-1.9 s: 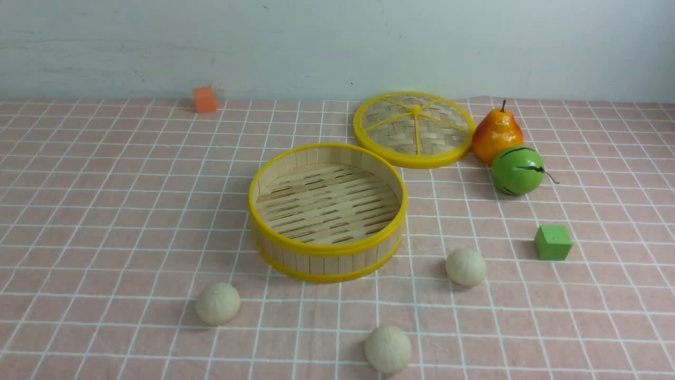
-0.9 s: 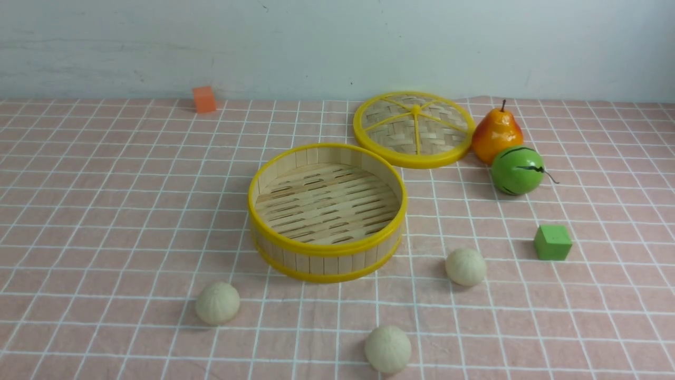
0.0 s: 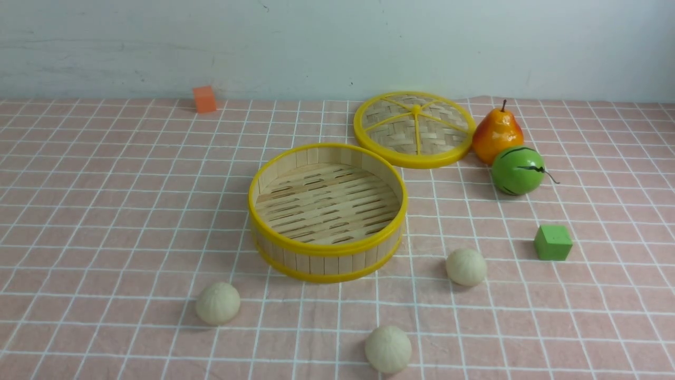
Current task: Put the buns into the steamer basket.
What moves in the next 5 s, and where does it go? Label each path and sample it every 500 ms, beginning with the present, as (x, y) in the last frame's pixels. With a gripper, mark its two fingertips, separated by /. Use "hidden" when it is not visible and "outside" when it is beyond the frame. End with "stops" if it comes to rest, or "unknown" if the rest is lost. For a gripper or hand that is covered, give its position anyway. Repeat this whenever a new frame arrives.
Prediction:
white bun: (217, 303) (217, 303) (217, 303) (217, 303) (217, 303) (221, 286) (225, 264) (284, 172) (290, 201) (292, 213) (292, 213)
robot's left gripper: outside outside outside (31, 363)/(31, 363) (154, 314)/(157, 315) (208, 284)/(246, 293) (220, 284)/(229, 286) (296, 159)/(298, 159) (276, 200)/(313, 211) (210, 47)/(257, 56) (86, 29)/(88, 29)
robot's right gripper: outside outside outside outside (518, 294)/(518, 293) (513, 323)/(514, 322) (507, 317)/(508, 315) (502, 315)/(503, 312) (485, 307)/(490, 302) (474, 272)/(503, 242) (384, 331)/(409, 294)

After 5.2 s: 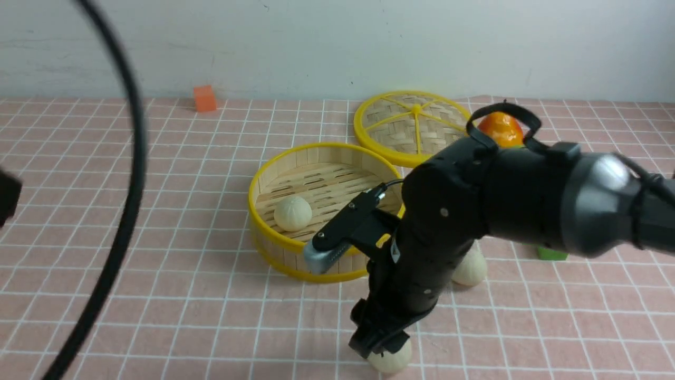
white bun: (389, 349) (374, 274) (359, 199) (360, 209) (349, 221) stops
white bun: (466, 267) (466, 267) (466, 267) (466, 267) (466, 267) (468, 269) (470, 272) (436, 245) (393, 210) (373, 199) (369, 203)
robot's left gripper: (11, 181)/(11, 181) outside outside outside outside outside outside outside stops
robot's right gripper: (371, 345)/(397, 311) (373, 349)/(389, 332) (348, 193)/(350, 190) (342, 217)/(363, 203) (365, 167)/(406, 142) (451, 241)/(491, 224) (442, 269)/(478, 254) (441, 222)/(443, 221) (370, 197)/(383, 191) (368, 173)/(401, 159) (430, 108)/(438, 104)

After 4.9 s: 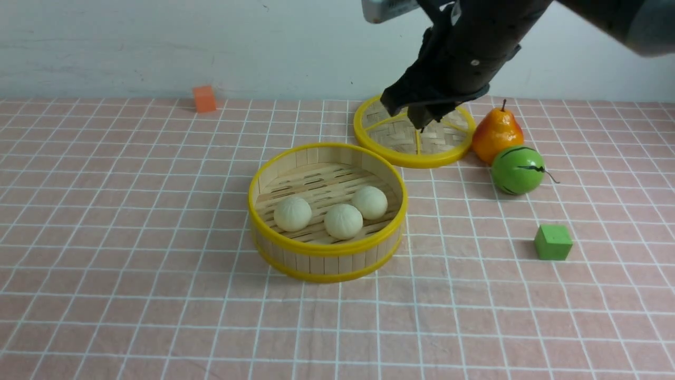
robot's right gripper: (412, 121)/(430, 112) (537, 94)/(537, 94) outside outside outside outside stops

